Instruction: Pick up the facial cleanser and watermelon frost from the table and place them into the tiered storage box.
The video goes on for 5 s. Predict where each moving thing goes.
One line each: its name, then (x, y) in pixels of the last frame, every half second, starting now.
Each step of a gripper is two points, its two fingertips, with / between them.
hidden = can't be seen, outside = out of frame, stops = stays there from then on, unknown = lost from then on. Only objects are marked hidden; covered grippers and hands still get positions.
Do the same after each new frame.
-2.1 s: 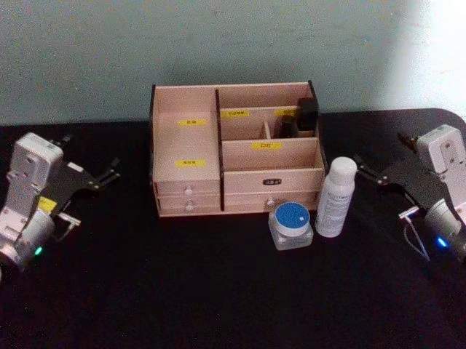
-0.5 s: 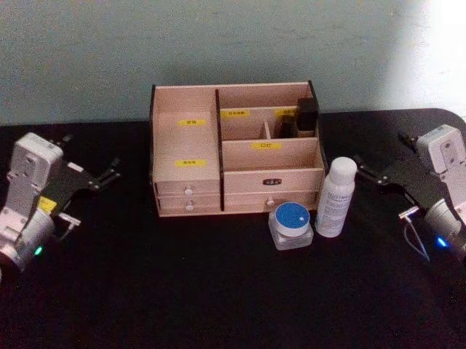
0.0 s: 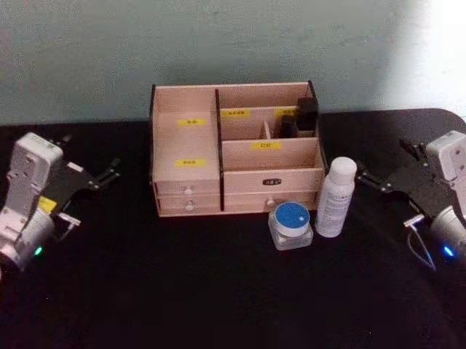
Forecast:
white cleanser bottle: (336, 198) (336, 198) (336, 198) (336, 198) (336, 198) (336, 198) (335, 198) (333, 199) (336, 189) (342, 171) (325, 135)
robot's right gripper: (361, 163)/(403, 140) (372, 190)/(415, 165) (358, 214)/(399, 189) (333, 211)/(371, 189) (321, 200)/(358, 180) (313, 198)/(350, 178) (314, 197)/(349, 178) (320, 193)/(342, 181) (321, 192)/(343, 180) (330, 171)/(353, 157) (314, 128)/(337, 114)

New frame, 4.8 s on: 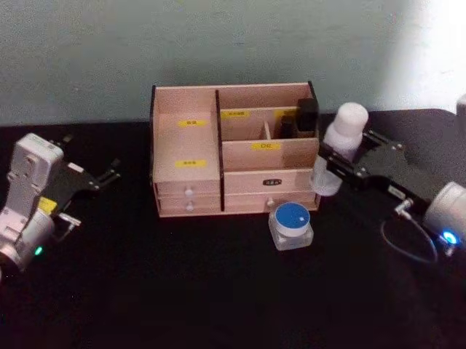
white cleanser bottle: (339, 150) (305, 113) (275, 92) (261, 90) (253, 96) (250, 111) (250, 120) (250, 123) (242, 121) stops
robot's right gripper: (325, 146)/(348, 131) (292, 108)/(314, 94) (263, 87)/(284, 73) (248, 85)/(268, 72) (241, 91)/(261, 78) (238, 104)/(257, 91) (239, 114)/(258, 101) (239, 116)/(258, 104) (235, 119)/(261, 101) (233, 121)/(265, 100) (240, 122)/(272, 100)

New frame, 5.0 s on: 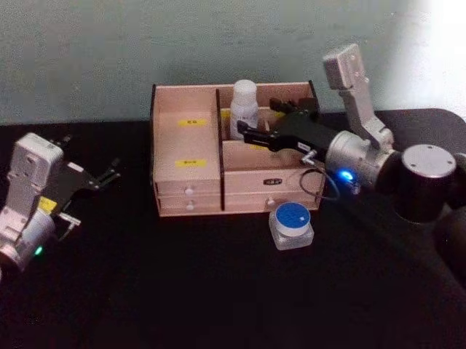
clear jar with blue lid: (291, 226) (291, 226) (291, 226) (291, 226) (291, 226) (291, 226) (291, 226) (291, 226) (290, 227) (287, 221) (280, 205)
robot's right gripper: (240, 122)/(272, 100) (259, 163)/(287, 133) (281, 220)/(304, 184) (296, 239)/(318, 205) (295, 241)/(319, 208) (289, 234)/(314, 204) (282, 232)/(306, 202) (278, 233)/(303, 203) (279, 232)/(302, 203) (281, 228)/(299, 206) (282, 225)/(299, 202)

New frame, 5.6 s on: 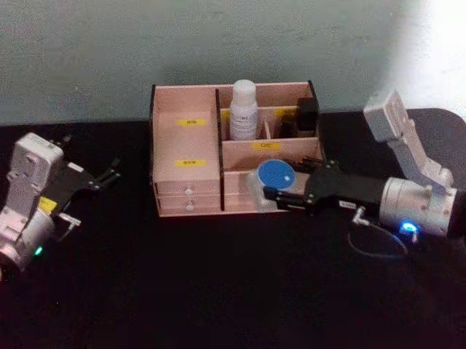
clear jar with blue lid: (273, 185) (247, 159) (223, 136) (201, 128) (191, 132) (188, 138) stops
robot's right gripper: (268, 189)/(285, 164) (240, 158)/(257, 134) (215, 137)/(232, 113) (190, 127)/(206, 104) (180, 133)/(197, 113) (178, 137)/(196, 117) (177, 139)/(198, 116) (176, 141)/(200, 114) (175, 121)/(200, 93) (206, 85)/(235, 56) (291, 82)/(327, 59)

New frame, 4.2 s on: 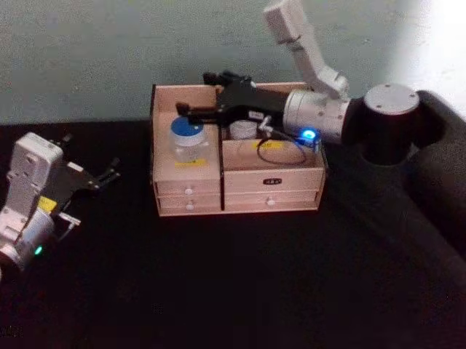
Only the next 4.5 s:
robot's right gripper: (179, 106)/(205, 77) (237, 81)/(269, 54) (314, 95)/(352, 74) (346, 135)/(388, 116) (347, 158)/(388, 143) (343, 163)/(383, 148) stops

